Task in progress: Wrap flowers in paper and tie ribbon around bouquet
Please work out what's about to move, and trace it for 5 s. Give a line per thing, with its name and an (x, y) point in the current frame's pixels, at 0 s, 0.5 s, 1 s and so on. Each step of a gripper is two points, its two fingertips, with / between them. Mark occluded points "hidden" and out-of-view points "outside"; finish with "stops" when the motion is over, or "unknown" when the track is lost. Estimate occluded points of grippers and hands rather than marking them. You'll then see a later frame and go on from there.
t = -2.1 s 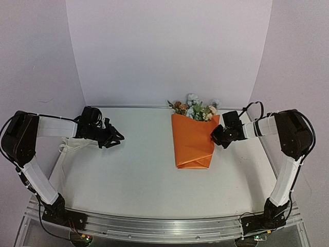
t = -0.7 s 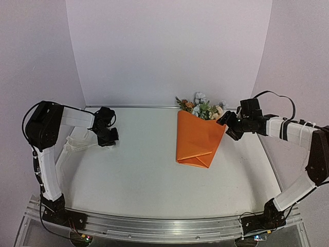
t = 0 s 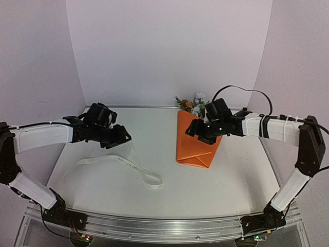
white printed ribbon: (122, 165) (121, 163) (121, 161) (122, 160) (125, 161) (129, 162) (131, 164) (132, 164) (134, 165) (135, 165) (137, 166)
left gripper: (131, 137)/(130, 139) (117, 137)/(116, 139) (104, 137)/(101, 139) (109, 127)/(108, 128) (137, 113)/(136, 115) (157, 121)/(157, 123) (164, 128)/(163, 130) (161, 130)/(159, 133) (151, 130)/(145, 134) (141, 129)/(132, 135) (125, 140)/(118, 149)
right gripper: (186, 133)/(199, 139) (180, 135)/(194, 141) (175, 137)/(189, 142) (172, 134)/(186, 139) (170, 122)/(183, 130) (167, 113)/(176, 126) (164, 117)/(170, 129) (165, 122)/(169, 131) (169, 127)/(171, 133) (173, 132)/(174, 135) (178, 133)/(179, 135)

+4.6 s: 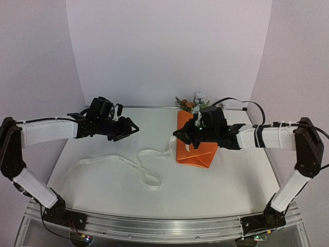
white printed ribbon: (136, 165) (138, 166) (140, 167) (142, 166) (143, 166) (156, 159) (166, 162) (172, 173) stops
left gripper: (139, 129)/(129, 135) (122, 143)/(115, 152) (105, 156)/(102, 168) (105, 158)/(103, 165) (91, 146)/(89, 150) (79, 137)/(76, 140) (77, 148)/(74, 150) (77, 165)/(75, 167) (80, 165)/(77, 169) (88, 151)/(70, 175) (87, 137)/(66, 160)
right gripper: (173, 133)/(174, 135) (179, 133)/(180, 135) (186, 133)/(187, 135) (192, 134)/(193, 136) (223, 133)/(224, 135) (253, 133)/(255, 136) (262, 141)/(264, 144) (264, 151)/(267, 154) (263, 152)/(272, 158) (256, 144)/(277, 159) (251, 137)/(274, 155)

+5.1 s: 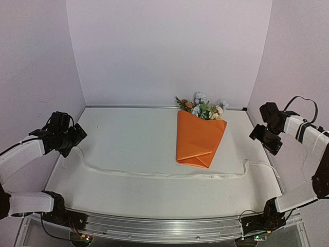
orange-wrapped flower bouquet: (199, 132) (199, 132) (199, 132) (198, 131) (195, 132) (187, 136) (176, 144) (169, 155) (168, 159) (168, 162) (169, 163)
left gripper: (87, 135)/(65, 157) (109, 133)/(84, 151) (115, 132)/(89, 151) (123, 136)/(98, 152) (127, 139)/(109, 152) (129, 143)/(114, 154) (130, 146)/(115, 157) (131, 146)/(116, 157) (130, 148)/(116, 159) (130, 148)/(118, 158) (143, 149)/(134, 156)
right gripper: (250, 136)/(273, 155) (216, 142)/(230, 153) (210, 146)/(220, 154) (209, 145)/(213, 149) (205, 147)/(208, 150) (198, 149)/(200, 151) (189, 153)/(192, 155) (183, 164)/(186, 166) (182, 172)/(185, 174) (183, 175)/(189, 179) (192, 174)/(205, 184)

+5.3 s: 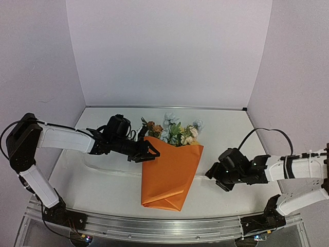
left gripper: (160, 154)/(155, 158) (141, 151)/(130, 160) (104, 152)/(87, 167) (90, 157)/(76, 171) (88, 159)/(79, 167) (86, 160)/(82, 163) (87, 158)/(83, 160) (88, 152)/(85, 155) (90, 147)/(87, 150) (91, 145)/(89, 148) (92, 143)/(90, 146)
right gripper: (205, 175)/(220, 187) (235, 171)/(251, 188) (238, 166)/(254, 181) (237, 164)/(252, 178) (239, 166)/(250, 176) (242, 168)/(248, 173) (242, 167)/(247, 171) (242, 167)/(247, 171) (240, 165)/(244, 169) (240, 168)/(244, 171) (240, 171)/(244, 175)

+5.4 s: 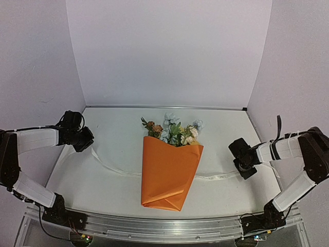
white printed ribbon: (172, 172) (180, 172) (187, 172) (185, 173) (182, 175) (180, 175) (179, 176) (179, 176) (179, 175) (178, 173) (176, 172)
left gripper: (94, 142)/(91, 144) (140, 156)/(138, 158) (186, 171)/(184, 173) (186, 166)/(184, 168) (171, 140)/(170, 142) (174, 130)/(167, 137) (181, 138)/(175, 145) (182, 140)/(178, 145) stops
right gripper: (241, 174)/(244, 178) (231, 163)/(234, 167) (221, 152)/(224, 155) (208, 142)/(210, 145) (190, 136)/(191, 139) (180, 140)/(181, 143) (175, 147)/(176, 149) (175, 148)/(177, 150) (181, 154)/(185, 158) (192, 171)/(199, 176) (190, 171)/(195, 176)

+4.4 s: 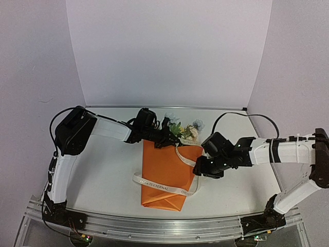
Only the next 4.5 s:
white printed ribbon: (178, 173) (177, 173) (175, 172) (174, 171) (180, 159) (176, 160) (170, 162) (168, 163) (169, 164) (168, 166)
left gripper: (180, 142)/(178, 144) (180, 142)/(178, 144) (180, 142)/(178, 144) (180, 142)/(178, 144) (170, 135)/(168, 138) (156, 147)/(155, 149) (140, 147)/(138, 150) (128, 150)/(127, 155) (137, 147)/(133, 155) (174, 150)/(172, 153)
right gripper: (193, 171)/(199, 176) (190, 171)/(196, 176) (188, 172)/(192, 175) (185, 172)/(189, 175) (196, 130)/(200, 133) (190, 131)/(193, 134) (184, 140)/(188, 142) (183, 135)/(187, 138) (180, 139)/(185, 141) (183, 145)/(188, 147)

